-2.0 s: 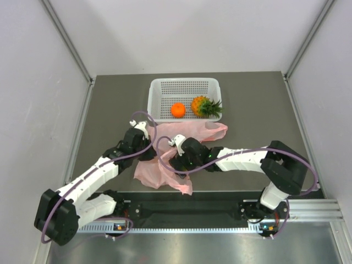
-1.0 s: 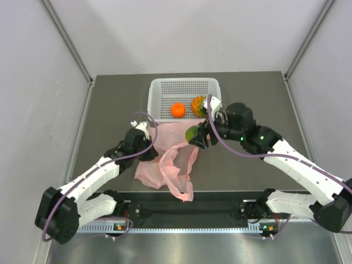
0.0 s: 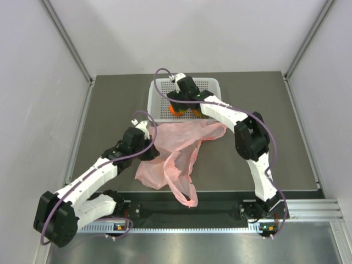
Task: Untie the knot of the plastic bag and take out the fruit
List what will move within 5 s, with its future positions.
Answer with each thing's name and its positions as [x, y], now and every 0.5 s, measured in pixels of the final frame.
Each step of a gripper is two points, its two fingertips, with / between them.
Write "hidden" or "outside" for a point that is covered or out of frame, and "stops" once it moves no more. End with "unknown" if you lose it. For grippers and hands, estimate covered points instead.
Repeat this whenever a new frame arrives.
pink plastic bag: [174, 155] [176, 153] [179, 151] [179, 150] [177, 158] [171, 157] [170, 154] [171, 153] [171, 153] [171, 152] [177, 153]
yellow lemon: [180, 109] [183, 112] [185, 114] stops
dark red round fruit: hidden hidden hidden hidden hidden hidden hidden hidden hidden [201, 117] [194, 107]
robot's left gripper: [159, 154]/[159, 154] [160, 149]/[160, 149] [166, 134]/[166, 134] [173, 132]/[173, 132] [168, 149]/[168, 149] [154, 164]/[154, 164] [155, 163]/[155, 163] [155, 163]/[155, 163] [154, 161]/[154, 161] [157, 157]/[157, 157] [163, 157]/[163, 157]
robot's right gripper: [175, 108]/[189, 101] [186, 91]/[206, 84] [207, 154]/[223, 144] [197, 160]/[213, 152] [182, 149]/[198, 142] [172, 146]/[189, 140] [170, 146]/[186, 140] [176, 146]/[183, 144] [186, 146]/[194, 142] [196, 120]/[204, 115] [180, 84]/[189, 81]

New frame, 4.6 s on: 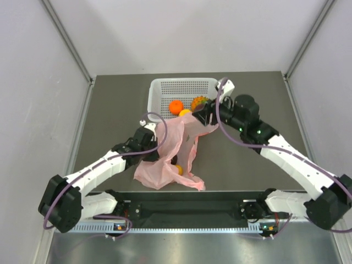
pink plastic bag: [172, 152] [177, 153] [183, 153] [188, 148] [191, 144] [190, 143] [189, 141] [185, 145] [180, 149] [177, 153] [175, 156]
dark red round fruit: [200, 110] [194, 107] [187, 103] stops
robot's left gripper: [158, 156]/[158, 156] [164, 156]/[164, 156] [168, 144]/[168, 144] [174, 133]/[174, 133] [181, 128]/[181, 128] [181, 120]/[181, 120] [183, 126]/[183, 126] [172, 149]/[172, 149] [160, 153]/[160, 153] [157, 159]/[157, 159] [158, 162]/[158, 162]
robot's right gripper: [194, 112]/[203, 107] [180, 88]/[188, 84] [178, 107]/[193, 101] [208, 92]/[229, 88] [229, 136]/[249, 132] [234, 145]/[253, 143] [232, 147]/[251, 150] [223, 156]/[241, 158] [213, 162]/[226, 160] [190, 165]/[204, 154] [178, 162]/[190, 148]

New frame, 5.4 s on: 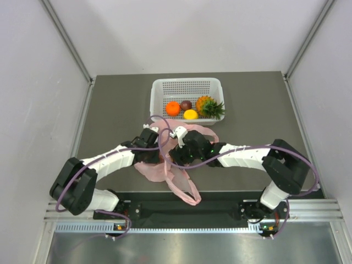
pink plastic bag: [174, 156] [174, 155] [175, 155] [175, 155] [183, 157] [185, 158] [185, 158] [185, 158] [186, 157] [185, 157] [182, 159]
dark red round fruit: [186, 105] [186, 105] [186, 105] [186, 105] [186, 105] [186, 106] [181, 103] [175, 96] stops
dark purple plum: hidden hidden hidden [189, 135] hidden hidden [187, 102] [185, 103] [184, 106] stops
yellow-orange mango: [167, 158] [168, 158] [166, 158] hidden hidden hidden hidden hidden hidden hidden [185, 160]
robot's left gripper: [158, 161]/[158, 161] [159, 162]/[159, 162] [160, 162]/[160, 162] [162, 163]/[162, 163] [170, 169]/[170, 169] [171, 171]/[171, 171] [170, 170]/[170, 170] [173, 169]/[173, 169] stops
robot's right gripper: [174, 162]/[185, 149] [177, 160]/[184, 153] [186, 161]/[194, 153] [185, 120]/[193, 111] [179, 92]/[189, 87] [181, 94]/[190, 90] [187, 94]/[204, 87] [205, 146]/[216, 136] [202, 183]/[206, 178] [191, 173]/[201, 164] [179, 160]/[192, 149]

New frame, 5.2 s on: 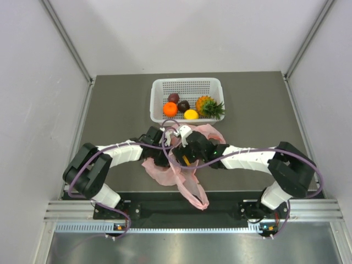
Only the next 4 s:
yellow-orange mango: [185, 160] [189, 160] [198, 164] [203, 162] [197, 129] [190, 99] [187, 103] stops
robot's left gripper: [174, 168]/[174, 168] [174, 169]/[174, 169] [174, 169]/[174, 169] [174, 169]/[174, 169] [175, 167]/[175, 167] [175, 169]/[175, 169] [174, 167]/[174, 167] [174, 164]/[174, 164] [176, 156]/[176, 156]
robot's right gripper: [177, 159]/[190, 148] [176, 158]/[186, 149] [191, 162]/[201, 155] [196, 166]/[203, 156] [186, 111]/[197, 101] [179, 97]/[190, 92] [177, 103]/[193, 97] [200, 87]/[220, 79] [241, 117]/[263, 108]

